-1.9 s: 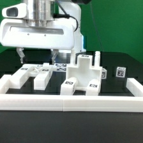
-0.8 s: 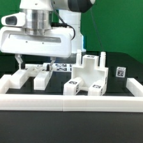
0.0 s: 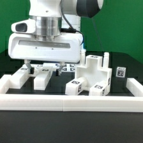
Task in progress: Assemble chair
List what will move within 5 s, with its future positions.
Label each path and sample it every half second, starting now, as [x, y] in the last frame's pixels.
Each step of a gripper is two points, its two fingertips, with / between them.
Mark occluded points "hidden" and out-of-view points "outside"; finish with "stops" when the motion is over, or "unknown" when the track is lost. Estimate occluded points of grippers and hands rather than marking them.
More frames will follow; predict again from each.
white chair backrest: [33, 75] [33, 75] [33, 75] [33, 75] [32, 75] [31, 74] [33, 69] [36, 56] [40, 53] [54, 47] [73, 41]
gripper: [33, 74]/[55, 75] [29, 77]/[52, 79] [29, 78]/[51, 79] [29, 81]/[51, 83] [33, 82]/[47, 83] [36, 82]/[45, 83] [37, 79]/[46, 80] [42, 61]/[52, 61] [47, 57]/[57, 57] [57, 50]/[67, 50] [78, 44]/[88, 44]

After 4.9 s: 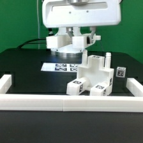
white chair seat with legs: [92, 77] [92, 77] [92, 77] [92, 77] [92, 77] [91, 77] [91, 77] [90, 77] [90, 77] [89, 76] [86, 76]
white chair backrest: [72, 41] [75, 42] [82, 43] [90, 45] [95, 46] [97, 46] [97, 47] [96, 48] [95, 51] [94, 55] [91, 60]
gripper: [76, 44]/[87, 44] [77, 45]/[87, 45] [81, 46]/[91, 46] [93, 48]/[104, 48] [97, 48]/[108, 49] [99, 49]/[110, 50] [99, 50]/[110, 50] [99, 51]/[110, 51] [99, 53]/[110, 53] [97, 58]/[107, 59] [93, 65]/[104, 67]

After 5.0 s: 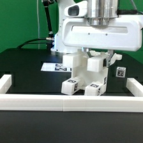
gripper: [93, 65]/[104, 67] [92, 67]/[102, 68] [88, 66]/[103, 68] [84, 54]/[109, 55] [98, 38]/[121, 38] [103, 38]/[125, 38] [114, 41]/[133, 42] [120, 43]/[139, 44] [120, 52]/[137, 54] [115, 60]/[132, 64] [114, 62]/[130, 65]

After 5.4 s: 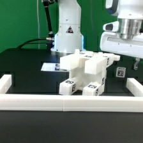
white tagged cube nut: [121, 72] [121, 72] [121, 72] [121, 72] [122, 65] [121, 50] [119, 43] [111, 42] [108, 42] [101, 42] [100, 42]
gripper: [117, 66]/[134, 69] [114, 68]/[131, 73] [116, 70]/[130, 74] [119, 71]/[127, 73] [120, 63]/[127, 64] [119, 49]/[127, 49] [116, 42]/[125, 42] [109, 41]/[118, 42] [104, 42]/[114, 42] [94, 41]/[105, 41] [94, 40]/[104, 40]

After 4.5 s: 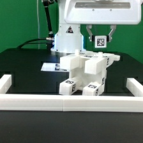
white chair seat with legs: [84, 76] [84, 76] [84, 76] [84, 76] [84, 76] [83, 76] [82, 76] [82, 76] stops
white tagged cube nut: [101, 42] [100, 42] [100, 44] [100, 46] [100, 47] [100, 48] [100, 49] [99, 50] [98, 50] stops
gripper: [94, 41]/[105, 41] [94, 40]/[104, 40] [95, 43]/[105, 44] [94, 45]/[105, 46] [94, 46]/[105, 46] [95, 46]/[105, 47] [95, 48]/[105, 49] [92, 49]/[103, 49] [92, 49]/[103, 49] [93, 49]/[103, 49] [94, 48]/[104, 50]

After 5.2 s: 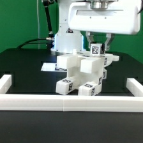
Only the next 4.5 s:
gripper: [95, 48]/[104, 50] [97, 49]/[104, 50] [94, 48]/[110, 51] [92, 48]/[113, 50] [88, 48]/[112, 50] [88, 48]/[110, 49] [91, 48]/[104, 48] [93, 48]/[103, 48] stops

